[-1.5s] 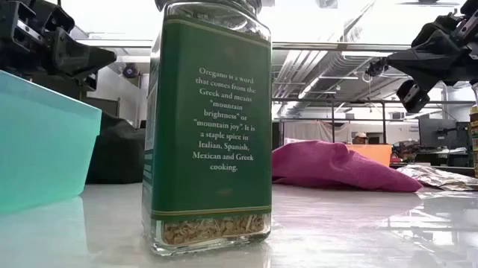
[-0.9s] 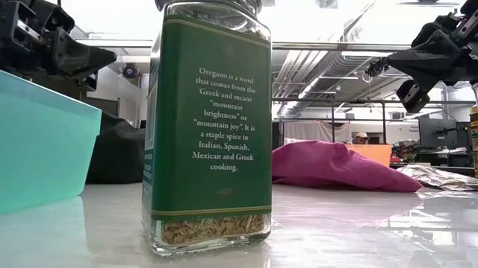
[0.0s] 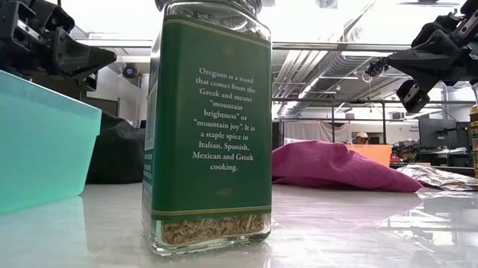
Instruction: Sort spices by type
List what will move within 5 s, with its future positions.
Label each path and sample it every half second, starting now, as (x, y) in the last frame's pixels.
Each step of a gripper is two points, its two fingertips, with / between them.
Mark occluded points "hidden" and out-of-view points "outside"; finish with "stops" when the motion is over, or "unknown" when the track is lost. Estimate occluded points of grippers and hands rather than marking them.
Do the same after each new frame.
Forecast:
robot's right gripper: (388, 62)/(388, 63) (388, 62)/(388, 63) (388, 62)/(388, 63) (388, 62)/(388, 63) (375, 25)/(375, 26) (463, 21)/(456, 47) (470, 87)/(476, 99) outside outside outside outside

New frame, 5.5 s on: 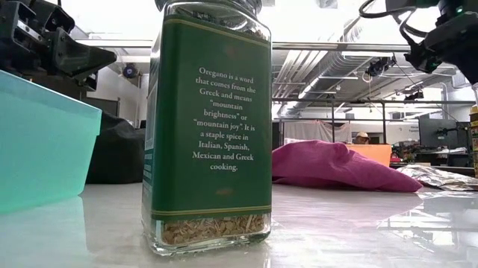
spice jar with yellow lid: (477, 143) (477, 143) (477, 143) (477, 141) (476, 140) (418, 102) (374, 111) (370, 132) (375, 131) (368, 141) (369, 147)
robot's right gripper: outside outside outside outside outside (422, 87)/(433, 89) (362, 101)/(375, 98) (366, 126)/(376, 122) (370, 124)/(380, 122) (364, 135)/(376, 133) (362, 137)/(374, 135)

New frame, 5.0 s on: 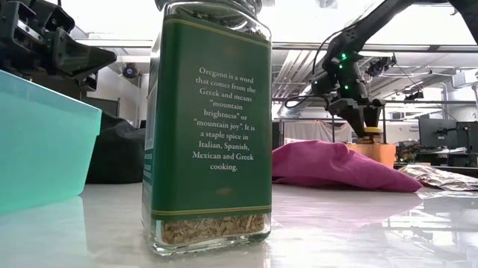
robot's left gripper: (116, 58)/(116, 58) (116, 58)/(116, 58) (116, 58)/(116, 58) (116, 58)/(116, 58) (117, 37)/(117, 37) (115, 6)/(115, 6) (148, 80)/(148, 80) (136, 104)/(136, 104) (109, 109)/(109, 109) (100, 117)/(100, 117) (98, 121)/(98, 121)
robot's right gripper: (362, 137)/(374, 135) (363, 137)/(374, 135) (359, 132)/(371, 130) (288, 87)/(303, 100) (237, 50)/(248, 73) (220, 30)/(232, 59) (228, 32)/(237, 59) (263, 19)/(270, 38) (281, 35)/(281, 35) stops

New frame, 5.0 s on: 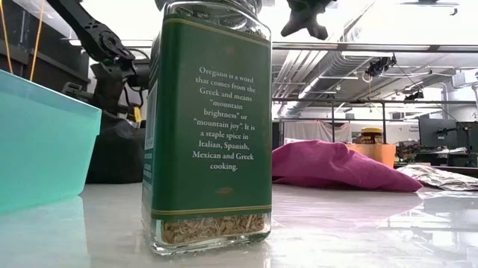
robot's left gripper: (98, 121)/(98, 121) (104, 128)/(104, 128) (133, 130)/(133, 130) (167, 128)/(167, 128) (193, 126)/(193, 126) (225, 99)/(225, 99) (200, 21)/(200, 21) (146, 10)/(146, 10) (148, 18)/(148, 18) (152, 10)/(152, 10) (152, 10)/(152, 10)
robot's right gripper: (283, 36)/(283, 36) (283, 35)/(283, 35) (283, 35)/(283, 35) (283, 35)/(283, 35) (283, 34)/(283, 34) (282, 32)/(282, 32) outside (208, 6)/(209, 37) (215, 88)/(212, 94) (214, 113)/(213, 118) (214, 140)/(215, 141)

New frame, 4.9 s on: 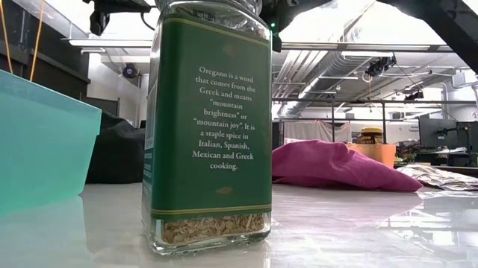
spice jar with yellow lid: hidden hidden (319, 42) (351, 74) (350, 109) (354, 126) (357, 139) (358, 147) stops
robot's left gripper: (152, 10)/(152, 10) (152, 11)/(152, 11) (185, 17)/(185, 17) outside (214, 16)/(214, 16) (212, 40)/(212, 40) (209, 46)/(209, 46) (209, 46)/(209, 46) (205, 22)/(205, 22) outside outside
robot's right gripper: (216, 141)/(215, 142) (225, 120)/(227, 125) (319, 36)/(323, 46) (346, 78)/(358, 79) (341, 110)/(356, 112) (343, 133)/(358, 132) (348, 134)/(363, 133) (343, 133)/(368, 132) (333, 99)/(357, 105) (311, 74)/(312, 75) (306, 59)/(306, 60)

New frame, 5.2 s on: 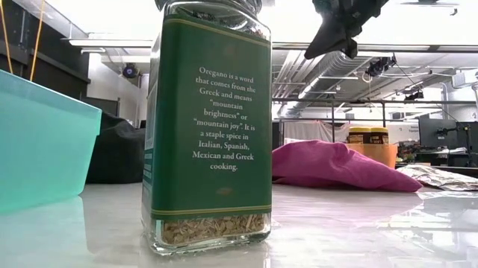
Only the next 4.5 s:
black cloth: (114, 151) (114, 151) (114, 151) (116, 151) (116, 151) (121, 152) (123, 154) stops
round spice jar with silver lid: hidden hidden hidden hidden hidden (114, 161) hidden hidden hidden (323, 167)
robot's left gripper: outside outside outside outside outside (188, 138)/(188, 138) (126, 78)/(126, 78) (105, 148)/(105, 148) (159, 165)/(159, 165) (197, 127)/(197, 127)
robot's right gripper: (306, 58)/(306, 59) (306, 59)/(306, 59) (306, 59)/(306, 59) (305, 59)/(305, 59) (306, 59)/(306, 59) (305, 59)/(305, 59) (276, 42)/(278, 46) (250, 65)/(264, 89) (249, 64)/(260, 83) (267, 31)/(276, 52)

